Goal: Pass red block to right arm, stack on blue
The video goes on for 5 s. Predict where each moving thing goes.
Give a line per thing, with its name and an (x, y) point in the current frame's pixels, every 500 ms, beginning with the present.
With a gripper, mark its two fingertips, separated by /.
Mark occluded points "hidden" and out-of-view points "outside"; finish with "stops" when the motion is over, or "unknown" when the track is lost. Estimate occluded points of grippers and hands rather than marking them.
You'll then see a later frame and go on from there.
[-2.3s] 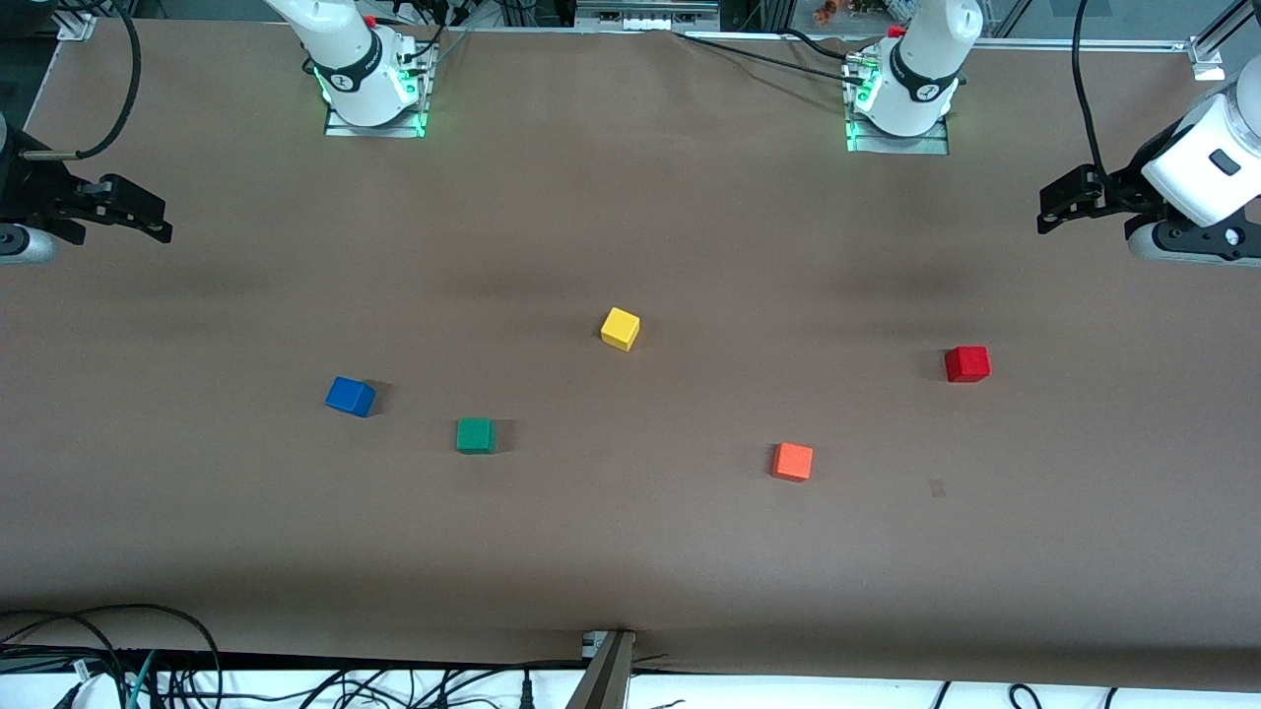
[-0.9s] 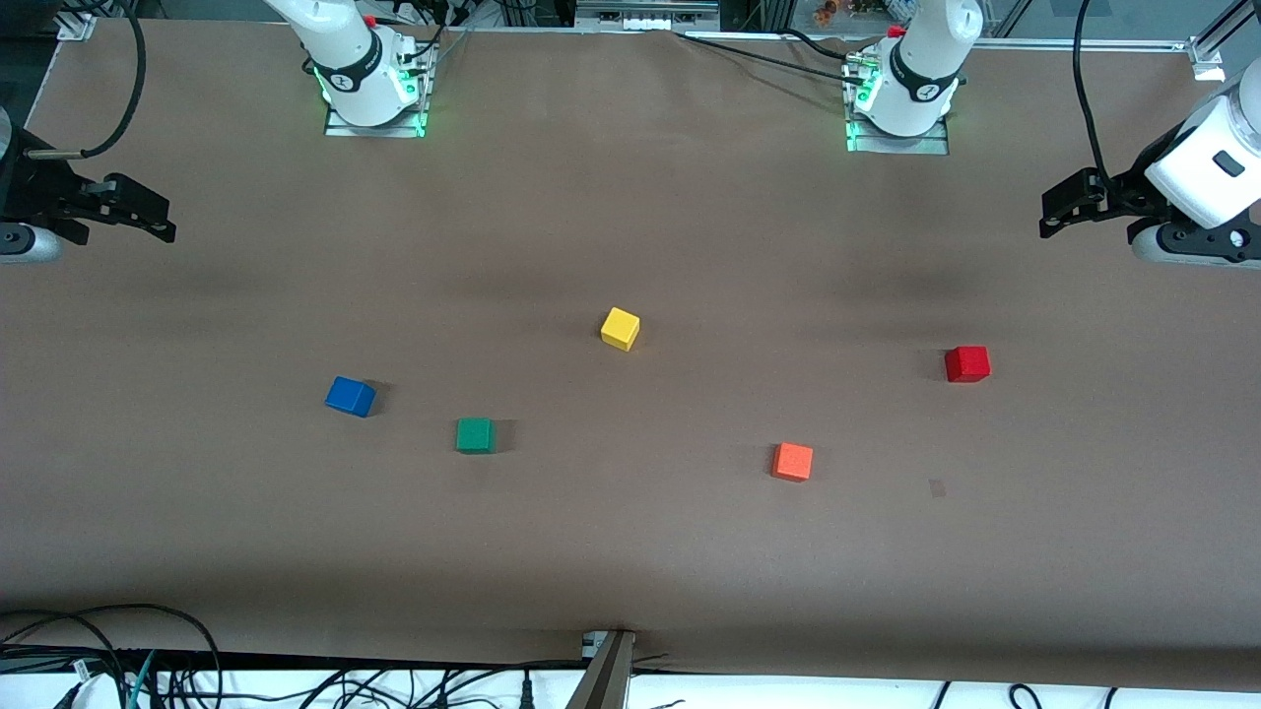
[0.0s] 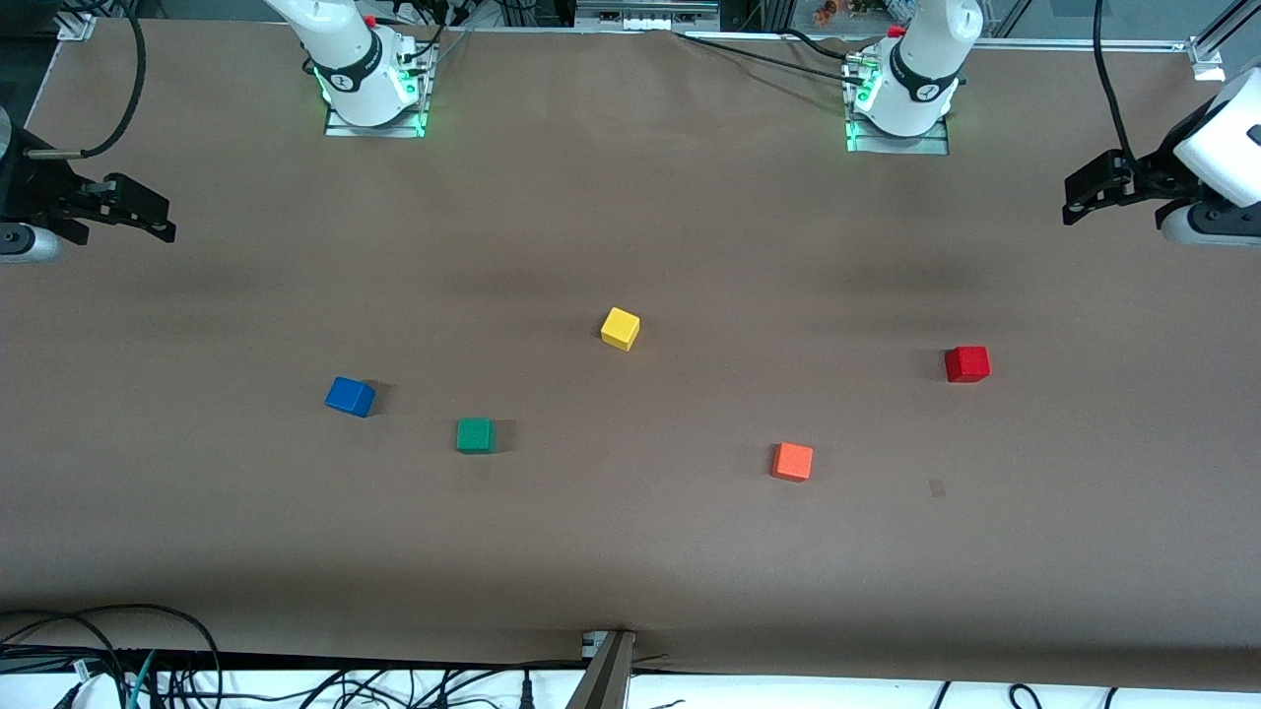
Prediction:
robot's left gripper: (1067, 215)/(1152, 220) (1102, 211)/(1193, 212) (1109, 210)/(1202, 211) (1112, 221)/(1203, 223) (1147, 221)/(1239, 224) (1133, 227)/(1221, 229) (1095, 235)/(1174, 232) (1028, 283)/(1092, 277) (974, 316)/(1030, 309) (951, 350)/(1002, 345) (945, 361)/(995, 357)

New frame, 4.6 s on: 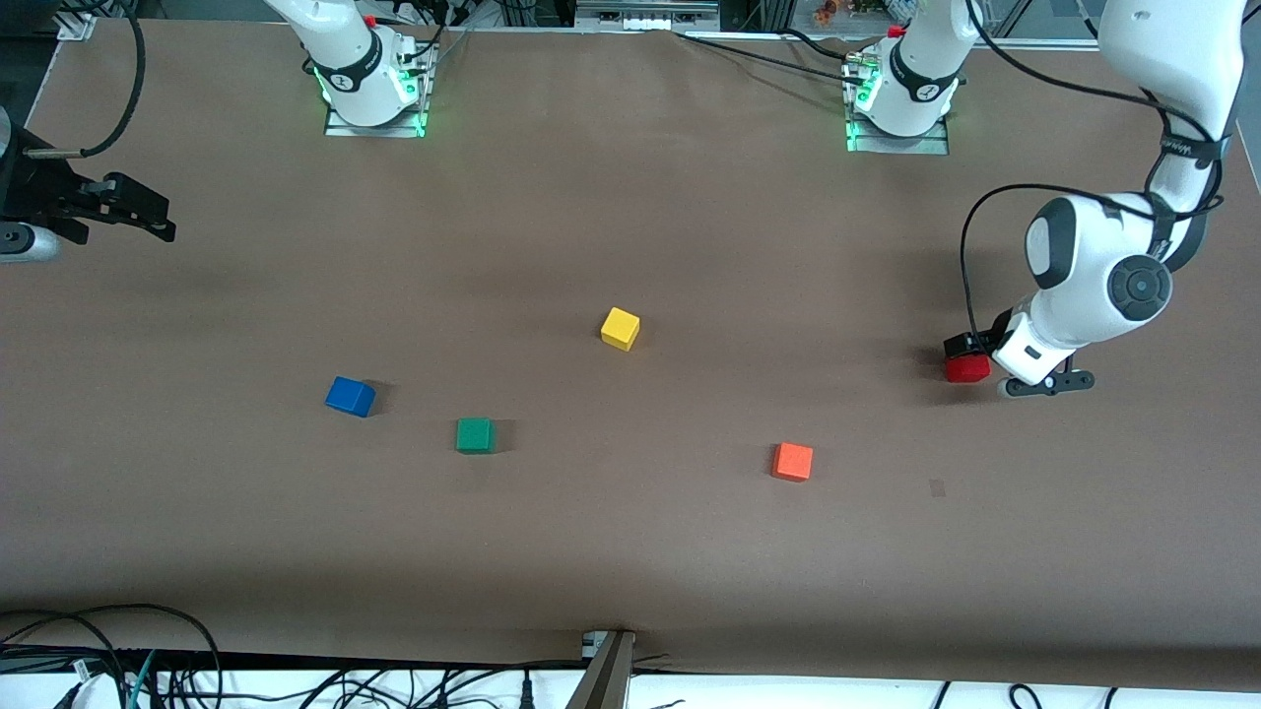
red block: (967, 364) (967, 364) (968, 365) (971, 373) (963, 381) (889, 371) (741, 336) (594, 281) (493, 231) (453, 227) (436, 245)
robot's left gripper: (949, 353)/(1000, 348) (945, 361)/(995, 357) (947, 360)/(987, 359) (960, 365)/(990, 370) (960, 368)/(987, 385) (900, 358)/(914, 388) (748, 310)/(749, 346) (608, 280)/(602, 320) (485, 198)/(478, 243) (463, 207)/(458, 251) (442, 229)/(441, 271)
robot's right gripper: (88, 235)/(168, 234) (88, 235)/(168, 234) (88, 235)/(168, 234) (88, 235)/(168, 234) (88, 235)/(168, 234) (88, 235)/(168, 234) (98, 233)/(174, 231) (197, 256)/(243, 252) (275, 294)/(289, 301) (300, 284)/(297, 312) (329, 264)/(330, 293)

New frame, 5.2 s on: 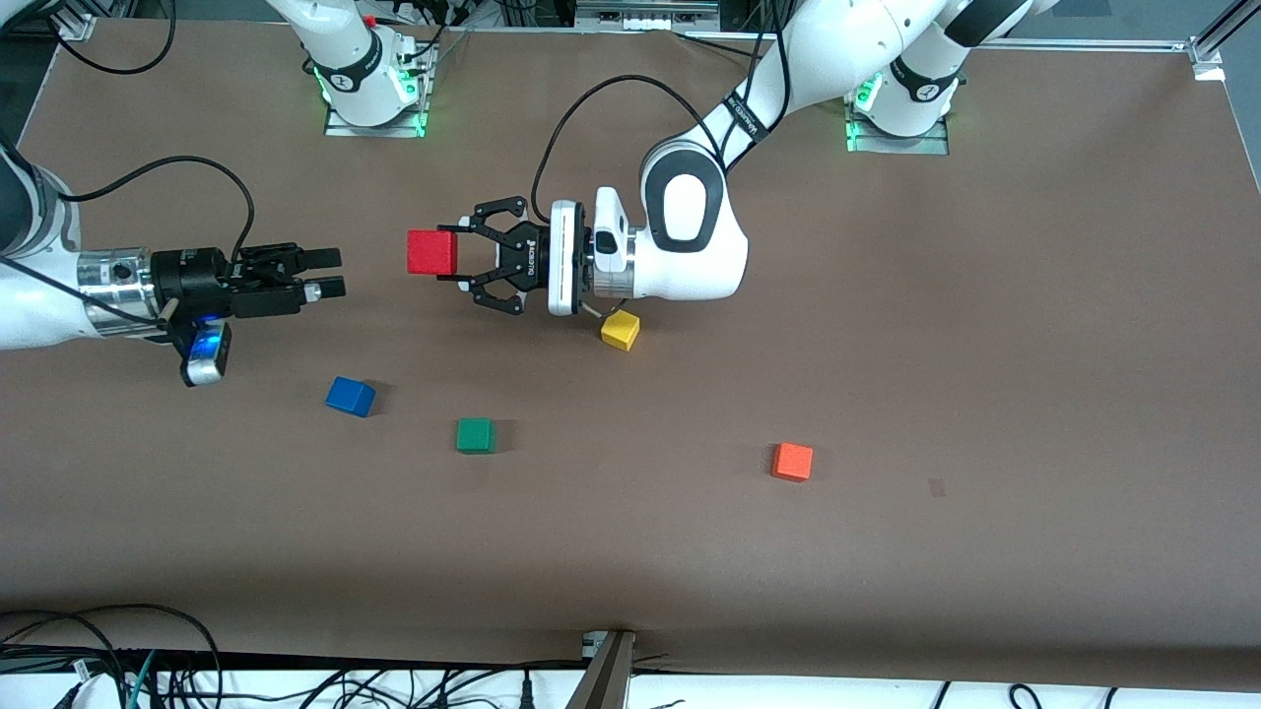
red block: (432, 252) (432, 256) (432, 259) (432, 260) (435, 262) (418, 270) (371, 307) (339, 359) (328, 386) stops
robot's left gripper: (439, 231)/(439, 274) (439, 237)/(439, 279) (438, 237)/(438, 279) (438, 238)/(438, 280) (444, 225)/(444, 293) (520, 281)/(516, 357) (671, 328)/(665, 404) (757, 350)/(754, 425) (885, 361)/(886, 431) (1050, 367)/(1068, 435) (1121, 341)/(1172, 402)
robot's right gripper: (340, 258)/(344, 285) (372, 260)/(374, 279) (420, 258)/(425, 274) (443, 253)/(448, 260) (444, 254)/(449, 260) (420, 262)/(432, 265) (356, 301)/(383, 300) (319, 367)/(352, 363) (314, 387)/(345, 385) (313, 386)/(344, 384) (298, 388)/(350, 385)

